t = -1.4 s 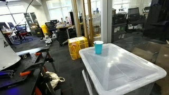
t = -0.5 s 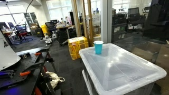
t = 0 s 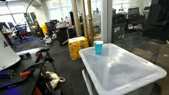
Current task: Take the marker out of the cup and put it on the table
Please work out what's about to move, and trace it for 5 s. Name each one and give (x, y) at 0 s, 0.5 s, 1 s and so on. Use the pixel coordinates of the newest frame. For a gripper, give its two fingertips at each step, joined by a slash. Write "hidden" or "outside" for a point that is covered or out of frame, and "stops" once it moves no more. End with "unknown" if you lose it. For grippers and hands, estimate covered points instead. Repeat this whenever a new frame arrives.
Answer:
gripper: outside outside outside outside/(86, 3) (93, 3)/(88, 6) (93, 5)/(87, 8) (93, 5)/(87, 8) (96, 10)/(91, 12) (96, 18)/(91, 18) (95, 21)/(91, 20) (96, 23)/(92, 21)

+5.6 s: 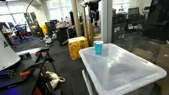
gripper: (96, 25)/(92, 23) (96, 29)/(92, 27) (96, 33)/(93, 30) (96, 35)/(93, 33) (97, 37)/(95, 35) (98, 39)/(96, 37) (98, 42)/(96, 39) (98, 42)/(96, 40) (98, 43)/(97, 41) (99, 44)/(97, 42) (99, 44)/(98, 42)

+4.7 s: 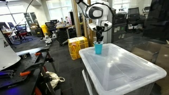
gripper: (99, 44)/(98, 42) (99, 44)/(97, 42) (99, 45)/(97, 42) (98, 45)/(97, 42) (98, 45)/(97, 42) (98, 45)/(96, 43) (97, 45)/(96, 43) (97, 45)/(97, 44) (97, 44)/(97, 44) (97, 43)/(97, 42) (97, 41)/(96, 40)

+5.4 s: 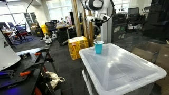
brown and white marker: (97, 44) (95, 42) (95, 40) (98, 40) (103, 40) (107, 42) (111, 48) (114, 53) (115, 57) (113, 64) (116, 62)
gripper: (95, 39)/(95, 38) (93, 36)/(92, 36) (92, 35)/(92, 34) (94, 34)/(94, 33) (98, 34)/(98, 34) (102, 37)/(103, 36) (106, 42)/(107, 41) (109, 46)/(110, 46) (110, 48)/(111, 47) (107, 48)/(112, 44) (106, 44)/(112, 39)

